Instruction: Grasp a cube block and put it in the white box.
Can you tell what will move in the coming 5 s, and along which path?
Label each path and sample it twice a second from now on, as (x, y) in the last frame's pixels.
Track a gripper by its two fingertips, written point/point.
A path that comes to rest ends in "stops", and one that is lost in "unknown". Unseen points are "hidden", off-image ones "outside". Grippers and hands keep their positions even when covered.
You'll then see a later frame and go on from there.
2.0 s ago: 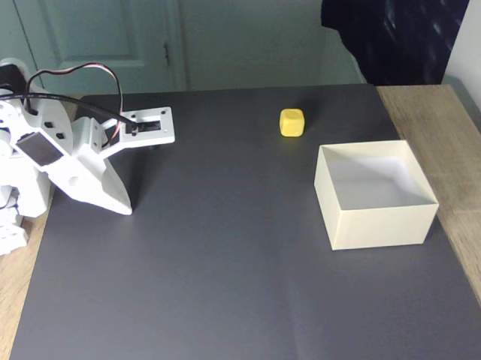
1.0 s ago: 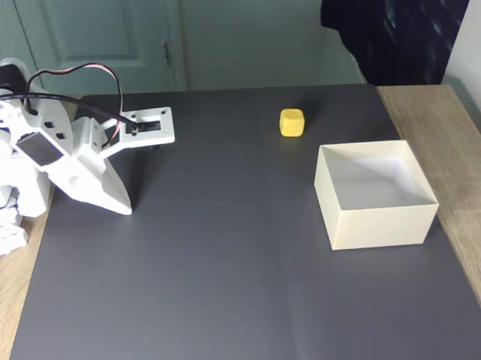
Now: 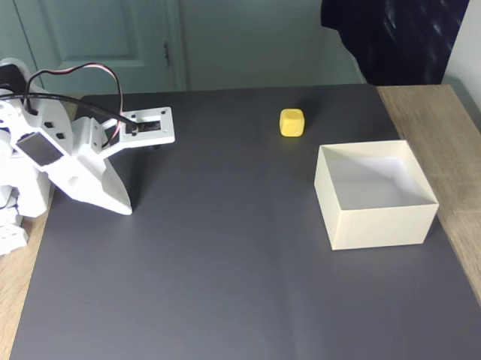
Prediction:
gripper: (131, 200)/(132, 200) (131, 200)/(132, 200) (131, 200)/(132, 200) (131, 200)/(132, 200) (131, 199)/(132, 200) (160, 176)/(160, 176) (208, 112)/(208, 112) (272, 81)/(277, 81) (293, 92)/(314, 93) (302, 114)/(322, 116) (309, 113)/(337, 115)

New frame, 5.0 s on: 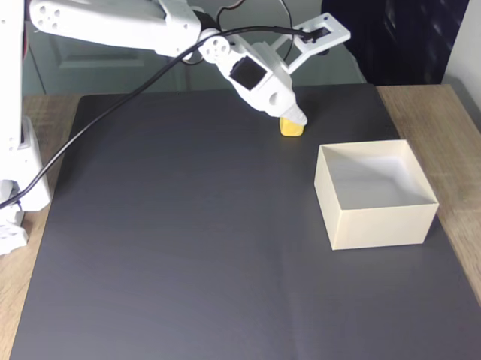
yellow cube: (292, 122) (292, 122) (292, 122) (292, 122) (294, 123) (295, 118) (297, 112) (310, 48) (352, 49) (363, 100) (379, 126)
gripper: (309, 113)/(337, 115) (311, 120)/(335, 122) (304, 129)/(324, 130) (313, 124)/(330, 125) (311, 126)/(323, 127) (311, 124)/(322, 125) (315, 110)/(326, 111) (330, 44)/(341, 42) (376, 42)/(387, 41) (388, 94)/(398, 96) (407, 135)/(417, 138)

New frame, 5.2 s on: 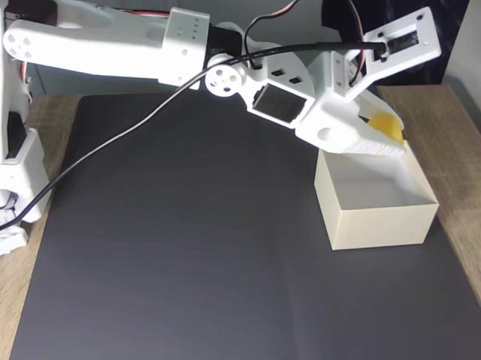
yellow cube: (384, 134) (362, 189) (353, 210) stops
gripper: (410, 136)/(419, 139) (410, 143)/(429, 150) (389, 136)/(392, 137) (320, 69)/(321, 69) (236, 87)/(236, 87) (194, 116)/(194, 116) (180, 137)/(180, 137) (150, 172)/(150, 172) (133, 190)/(134, 190) (132, 194)/(132, 194) (132, 194)/(132, 194)

